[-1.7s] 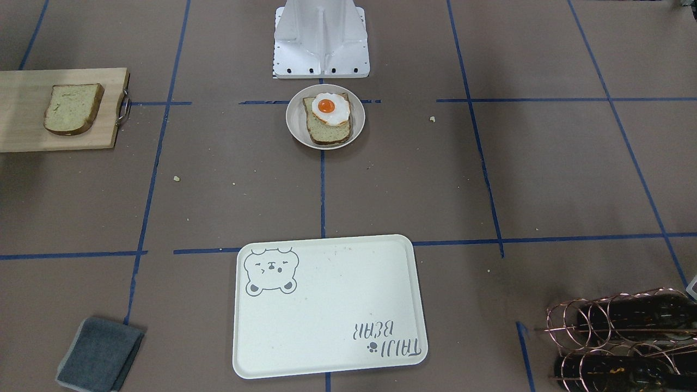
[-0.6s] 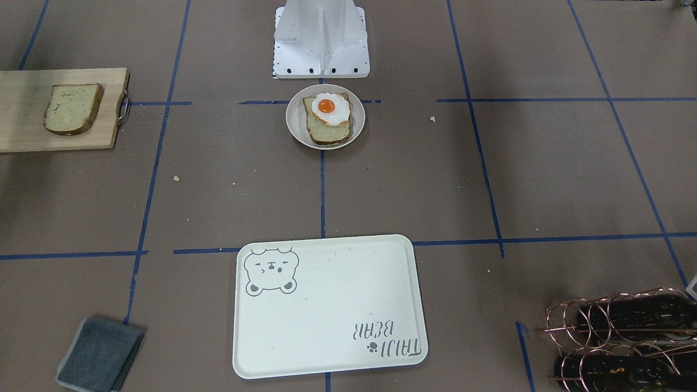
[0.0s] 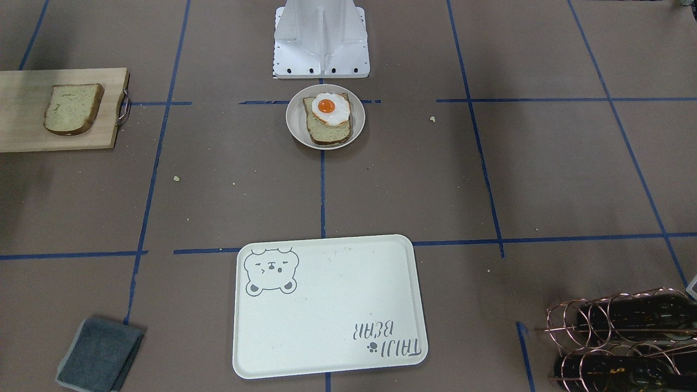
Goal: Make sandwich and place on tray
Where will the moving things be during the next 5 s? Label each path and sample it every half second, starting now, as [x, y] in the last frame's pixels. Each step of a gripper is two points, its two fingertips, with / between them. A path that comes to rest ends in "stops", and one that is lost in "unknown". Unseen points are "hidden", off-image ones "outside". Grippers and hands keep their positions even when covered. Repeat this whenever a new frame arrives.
plain bread slice: [74, 109] [74, 109] [74, 109] [76, 108] [78, 106] [86, 102] [102, 93] [170, 101] [266, 103] [321, 105] [324, 108]
robot's right gripper: outside [32, 106]/[2, 116] [54, 113]/[29, 120] [61, 112]/[38, 118] [54, 111]/[51, 112] [58, 106]/[57, 107] [78, 91]/[78, 92] [142, 110]/[141, 111] [255, 114]/[254, 115] [310, 99]/[309, 100] [311, 104]/[309, 105]

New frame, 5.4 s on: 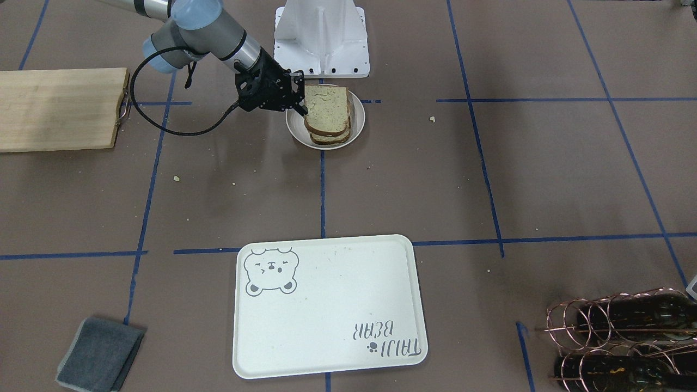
plain bread slice: [327, 110] [326, 111] [326, 112] [326, 112] [326, 112] [326, 112] [326, 112] [326, 112] [326, 112] [326, 128] [327, 167]
round white plate: [326, 117] [326, 117] [326, 117] [326, 117] [326, 117] [326, 117] [326, 117] [326, 117] [326, 117] [326, 132] [328, 167]
bread slice with egg topping: [328, 120] [328, 120] [328, 120] [328, 120] [328, 120] [328, 120] [328, 120] [328, 120] [328, 120] [328, 135] [330, 170]
robot's left gripper: outside outside outside outside [644, 153]/[604, 126] [505, 147]/[473, 130] [415, 137]/[391, 131] [377, 126]/[362, 124] [369, 122]/[357, 120] [361, 121]/[356, 120] [360, 125]/[359, 125]
robot's right gripper: [306, 113]/[305, 114] [307, 120]/[290, 128] [266, 149]/[229, 160] [145, 182]/[101, 195] outside outside outside outside stops

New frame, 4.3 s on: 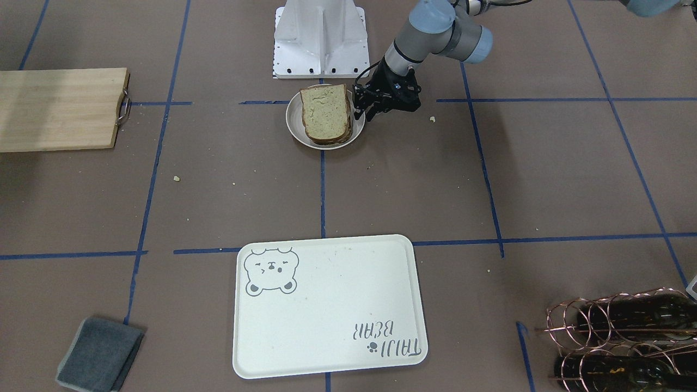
plain bread slice: [326, 112] [327, 150] [328, 188] [328, 231] [323, 303] [324, 309] [324, 315] stops
round white plate: [326, 117] [327, 152] [329, 187] [330, 227] [327, 297] [327, 302] [327, 307] stops
bread slice with egg topping: [328, 120] [329, 155] [331, 191] [332, 231] [328, 301] [327, 305] [327, 310] stops
robot's left gripper: [366, 122]/[355, 120] [358, 120]/[357, 120] [368, 144]/[366, 144] [374, 223]/[373, 223] [372, 288]/[371, 288] [374, 297]/[367, 297] [404, 284]/[369, 279] [496, 225]/[450, 212] [696, 187]/[638, 174] outside outside

